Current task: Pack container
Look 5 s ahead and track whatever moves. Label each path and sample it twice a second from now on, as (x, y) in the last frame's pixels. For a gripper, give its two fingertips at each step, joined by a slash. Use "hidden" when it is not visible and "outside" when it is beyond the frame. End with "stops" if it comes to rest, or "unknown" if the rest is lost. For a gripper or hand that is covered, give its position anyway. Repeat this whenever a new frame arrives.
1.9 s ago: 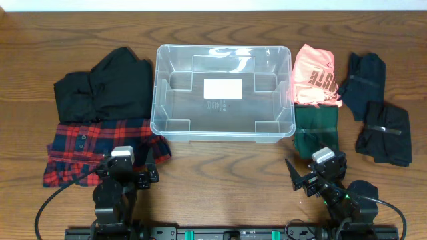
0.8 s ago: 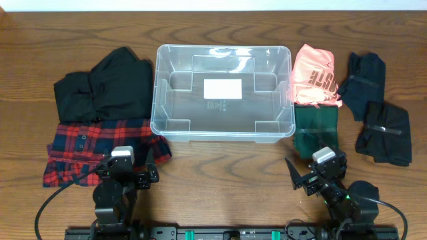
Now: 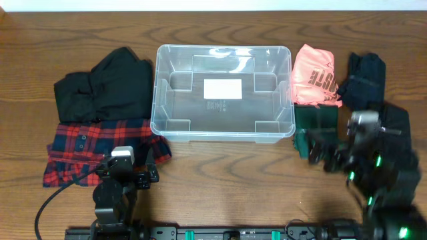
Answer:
green folded garment: (316, 133) (316, 133) (316, 133) (310, 135) (312, 125) (283, 104) (192, 92) (189, 104) (195, 105) stops
right gripper: (308, 133)/(347, 121) (327, 110)/(330, 90) (324, 117)/(336, 93) (319, 123)/(325, 111) (318, 116)/(320, 111) (286, 96)/(287, 91) (199, 85)/(199, 79) (194, 94)/(198, 89) (216, 95)/(219, 81) (311, 114)/(311, 98) (406, 133)/(404, 116)

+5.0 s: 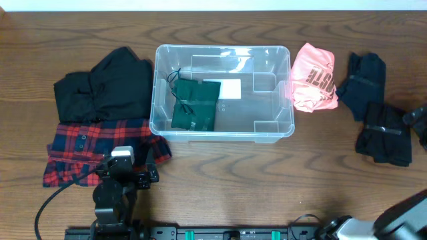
black taped garment bundle: (385, 133) (383, 133) (378, 131) (364, 92) (272, 79) (229, 90) (228, 101) stops
right gripper: (406, 133)/(404, 116) (401, 144)/(401, 131) (394, 149)/(395, 143) (379, 107)/(382, 101) (286, 90)/(287, 84) (242, 95)/(244, 89) (247, 100)/(244, 87) (325, 95)/(324, 80) (378, 103)/(377, 89) (377, 109)/(374, 95) (370, 105)/(371, 100)

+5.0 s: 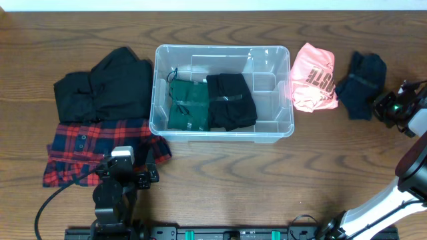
navy taped garment bundle: (362, 85) (352, 93) (311, 94) (271, 95) (248, 96) (251, 98) (254, 100) stops
right gripper: (370, 105)/(371, 100) (364, 89)/(366, 84) (324, 91)/(325, 85) (284, 92)/(285, 86) (270, 93)/(272, 85) (298, 93)/(300, 82) (325, 93)/(328, 79) (331, 94)/(334, 79) (326, 93)/(329, 80) (326, 85)/(329, 73) (316, 80)/(317, 70)

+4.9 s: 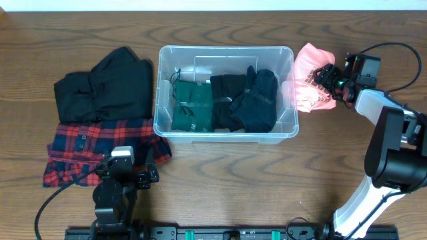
pink printed shirt: (314, 79) (314, 79) (314, 79) (320, 91) (285, 77) (210, 90) (196, 97) (198, 101) stops
right gripper: (314, 80)/(316, 70) (324, 80)/(325, 69) (314, 80)/(316, 72) (321, 89)/(323, 83) (290, 81)/(290, 73) (213, 92)/(212, 83) (205, 100)/(201, 85) (217, 106)/(210, 82) (262, 101)/(294, 86) (289, 122)/(333, 111) (310, 133)/(354, 128)

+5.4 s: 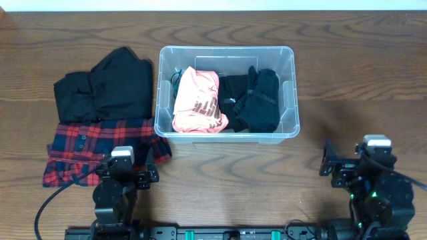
right gripper: (327, 139)/(370, 139) (314, 150)/(356, 152) (310, 154)/(350, 157) stops

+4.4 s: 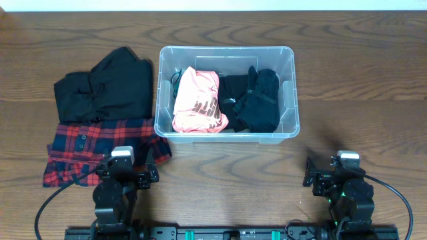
red plaid shirt: (103, 150) (103, 150) (103, 150) (104, 150) (105, 150) (107, 149) (111, 147) (115, 139) (162, 98) (210, 57) (224, 76)
left gripper: (107, 148)/(151, 148) (103, 142)/(149, 141) (97, 125)/(145, 122) (79, 116)/(110, 127) (60, 142)/(60, 180) (68, 149)/(65, 179) (79, 157)/(77, 164) (80, 138)/(80, 144) (139, 95)/(140, 102) (198, 52)/(201, 59) (201, 57)/(213, 75)

